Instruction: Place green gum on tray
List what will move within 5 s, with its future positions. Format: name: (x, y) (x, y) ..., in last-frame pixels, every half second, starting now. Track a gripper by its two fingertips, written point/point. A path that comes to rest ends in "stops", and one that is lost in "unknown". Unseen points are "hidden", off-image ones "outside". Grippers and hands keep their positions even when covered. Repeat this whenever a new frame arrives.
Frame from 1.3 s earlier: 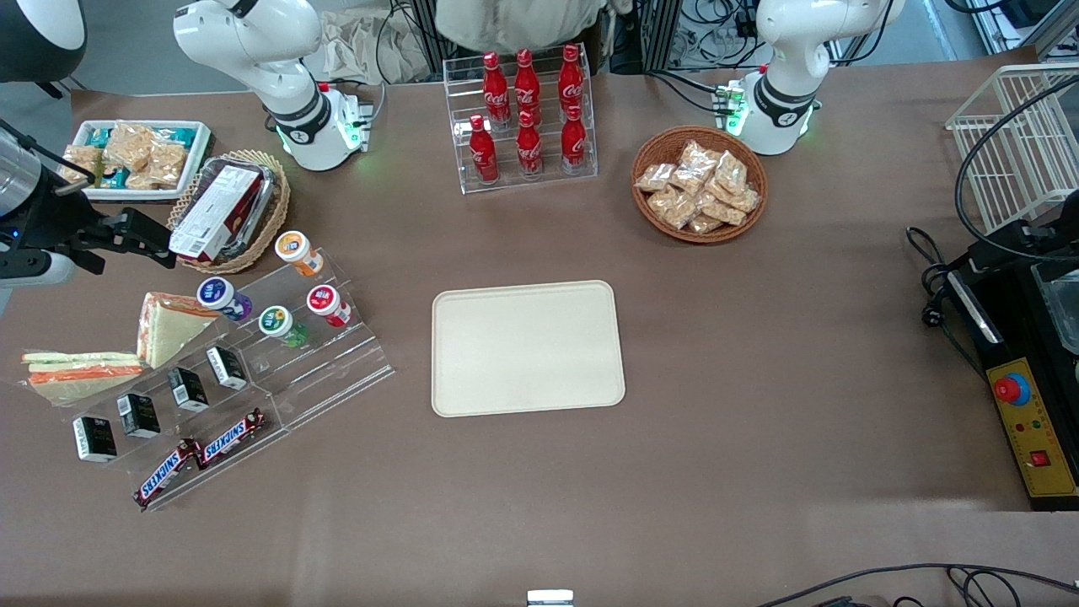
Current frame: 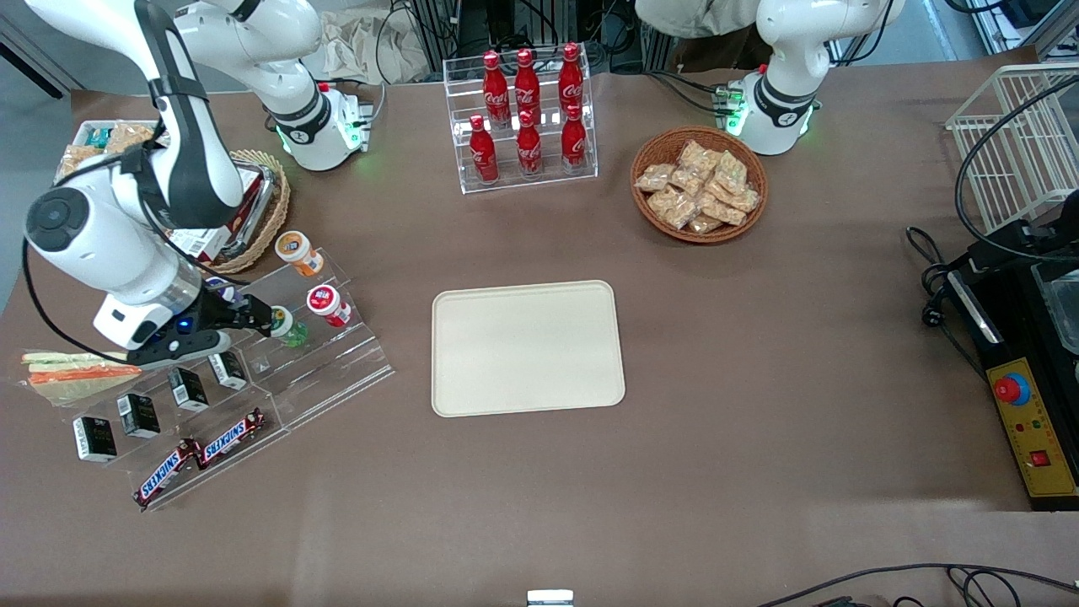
green gum bottle with white lid: (282, 325) (282, 325) (282, 325) (275, 323) (257, 317) (259, 299) (334, 260) (443, 273) (498, 310) (507, 325) (511, 329)
gripper: (215, 345)/(266, 333) (240, 343)/(288, 330) (249, 336)/(295, 323) (261, 335)/(290, 327) (248, 335)/(278, 327) (218, 301)/(254, 291) (301, 245)/(339, 244) (430, 260)/(463, 268) (483, 299)/(511, 309) (490, 317)/(515, 325) (494, 325)/(519, 334)

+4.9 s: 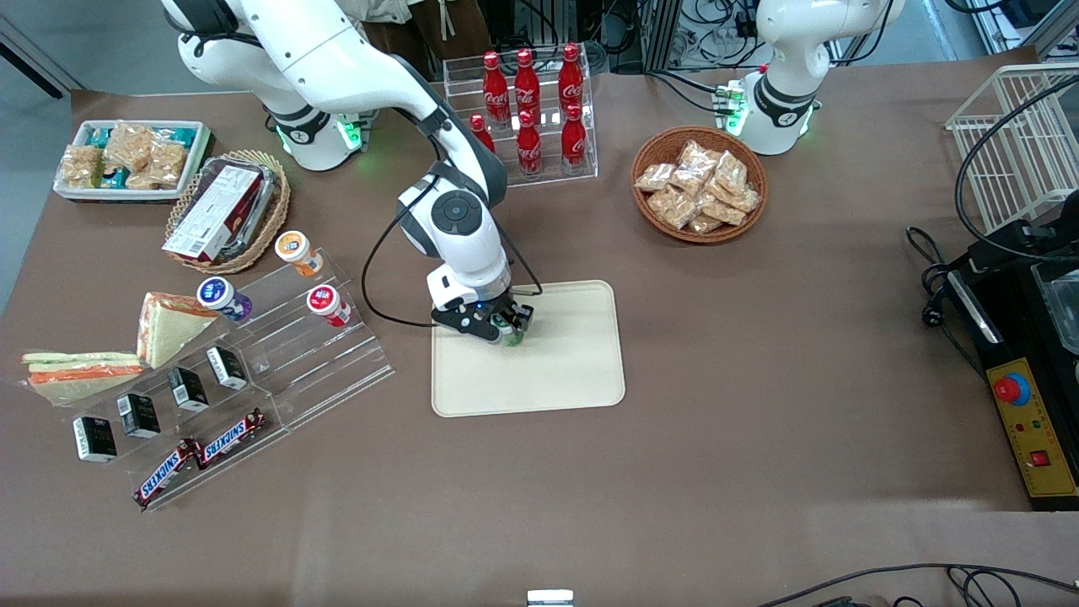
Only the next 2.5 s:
gripper: (493, 324)/(518, 332) (491, 323)/(527, 336) (489, 322)/(530, 338) (426, 281)/(476, 295) (284, 243)/(346, 245) (133, 266)/(204, 256)

